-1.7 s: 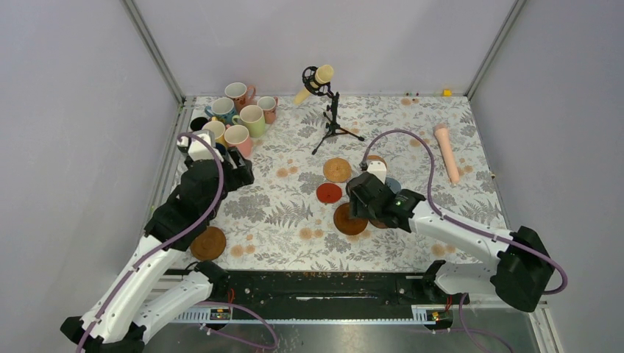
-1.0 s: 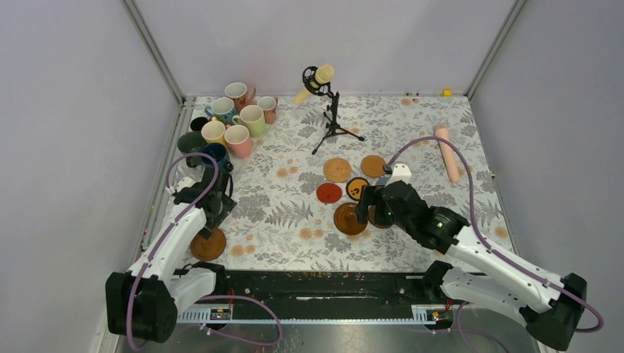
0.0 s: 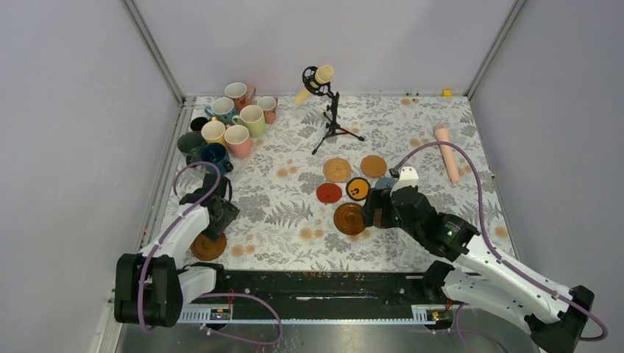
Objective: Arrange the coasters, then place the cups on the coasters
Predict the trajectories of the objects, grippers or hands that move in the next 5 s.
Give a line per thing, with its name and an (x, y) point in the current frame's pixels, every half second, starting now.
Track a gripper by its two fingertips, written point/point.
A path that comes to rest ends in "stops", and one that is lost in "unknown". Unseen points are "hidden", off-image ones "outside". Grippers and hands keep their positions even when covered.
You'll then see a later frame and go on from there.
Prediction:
large brown wooden coaster: (208, 244) (230, 235) (256, 229) (263, 227) (263, 227) (264, 227) (268, 224) (283, 219) (288, 217) (289, 217) (297, 217)
robot's left gripper: (220, 235)/(232, 219) (240, 228)/(249, 217) (282, 226)/(293, 219) (306, 216)/(319, 212) (242, 213)/(253, 206) (240, 228)/(251, 222) (251, 231)/(261, 225) (268, 228)/(279, 224) (271, 220)/(286, 216) (268, 214)/(283, 210) (280, 217)/(294, 215)

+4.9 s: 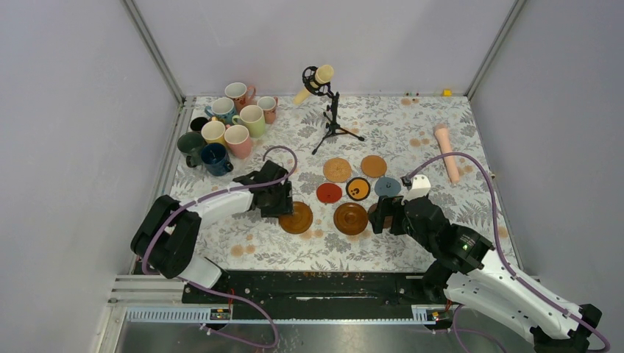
large brown wooden coaster: (295, 217) (309, 217) (316, 216) stops
robot's left gripper: (279, 215)/(293, 214) (295, 220)/(308, 220) (299, 223)/(312, 222) (289, 223)/(305, 223) (255, 168)/(287, 164) (203, 161)/(221, 147) (203, 174)/(213, 163) (204, 165)/(213, 153) (204, 164)/(212, 153) (207, 167)/(212, 160) (207, 167)/(211, 161)
robot's right gripper: (370, 215)/(397, 211) (370, 215)/(397, 211) (370, 215)/(397, 211) (376, 212)/(403, 212) (377, 213)/(404, 212) (381, 211)/(408, 210) (383, 214)/(409, 213) (382, 214)/(409, 214) (384, 213)/(411, 213) stops

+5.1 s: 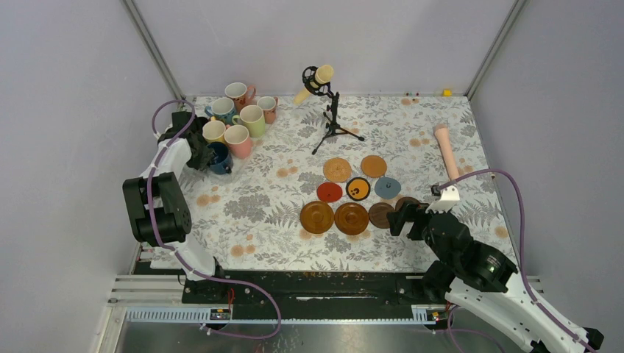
dark blue mug: (219, 158) (217, 155) (241, 159) (283, 188) (298, 211) (306, 210) (312, 202) (322, 167) (330, 162) stops
robot's left gripper: (208, 166)/(210, 163) (204, 165)/(205, 164) (227, 162)/(229, 161) (273, 188)/(275, 188) (284, 205)/(285, 205) (292, 203)/(293, 203) (298, 195)/(299, 196) (312, 157)/(313, 157) (321, 151)/(322, 152) (322, 151)/(323, 152) (325, 148)/(326, 148)

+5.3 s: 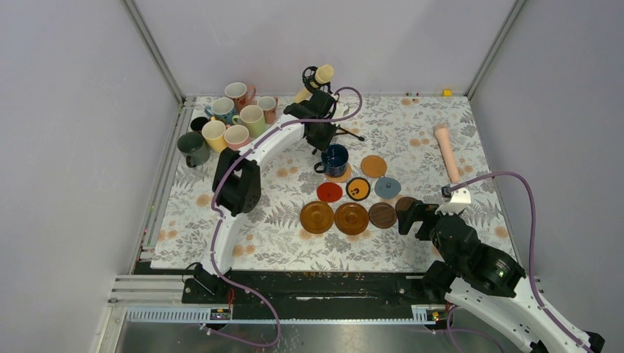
pink mug: (239, 141) (239, 141) (239, 141) (239, 141) (239, 141) (239, 141) (239, 141) (239, 141) (240, 142) (240, 145) (254, 152)
robot's left gripper: (325, 150)/(326, 150) (323, 144)/(332, 150) (278, 106)/(293, 109) (233, 125)/(241, 123) (222, 139)/(229, 135) (226, 139)/(234, 134) (228, 141)/(236, 136) (222, 140)/(230, 136) (226, 145)/(230, 143) (227, 145)/(228, 144) (238, 149)/(238, 148)
robot's right gripper: (398, 211)/(427, 212) (399, 211)/(427, 212) (399, 211)/(427, 212) (400, 211)/(428, 212) (400, 211)/(428, 212) (400, 211)/(428, 212) (400, 211)/(428, 212) (400, 211)/(428, 212) (400, 211)/(428, 212) (400, 211)/(428, 212) (374, 192)/(397, 194)

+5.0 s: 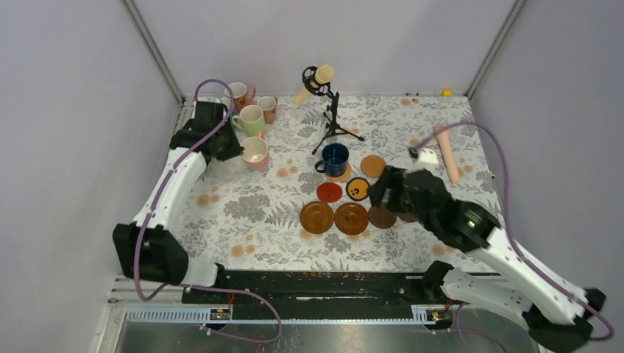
pink mug: (255, 153) (273, 187) (278, 189) (281, 189) (334, 152) (366, 137) (371, 147) (375, 153) stops
robot's left gripper: (241, 153)/(241, 152) (257, 184)/(257, 184) (262, 185)/(263, 185) (266, 183)/(267, 182) (256, 177)/(279, 171) (251, 177)/(276, 174) (251, 178)/(276, 175) (252, 178)/(277, 175) (252, 179)/(277, 176) (252, 179)/(277, 176) (246, 179)/(272, 175)
robot's right gripper: (368, 189)/(390, 191) (289, 175)/(309, 177) (280, 180)/(298, 181) (296, 182)/(296, 182) (340, 148)/(340, 148) (402, 145)/(402, 145) (392, 153)/(392, 153) (389, 150)/(389, 150) (390, 151)/(390, 151) (389, 151)/(392, 153) (379, 137)/(397, 145)

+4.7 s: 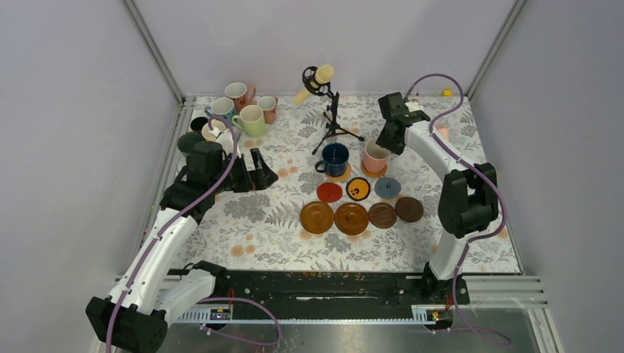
light green mug: (252, 121) (252, 121) (252, 121) (252, 121) (252, 121) (253, 121) (254, 121) (250, 117) (262, 132) (285, 173) (297, 196)
robot's left gripper: (252, 179)/(277, 176) (232, 177)/(259, 169) (225, 122)/(241, 113) (239, 127)/(250, 118) (240, 123)/(249, 114) (242, 124)/(248, 118) (243, 122)/(245, 121) (237, 121)/(238, 121) (241, 132)/(242, 132) (272, 171)/(273, 171) (284, 191)/(285, 191)
robot's right gripper: (385, 146)/(394, 150) (376, 132)/(398, 140) (384, 162)/(405, 165) (386, 166)/(407, 168) (386, 166)/(407, 169) (386, 165)/(408, 167) (388, 167)/(410, 169) (392, 169)/(414, 173) (385, 172)/(401, 179) (346, 186)/(364, 188) (313, 185)/(332, 186)

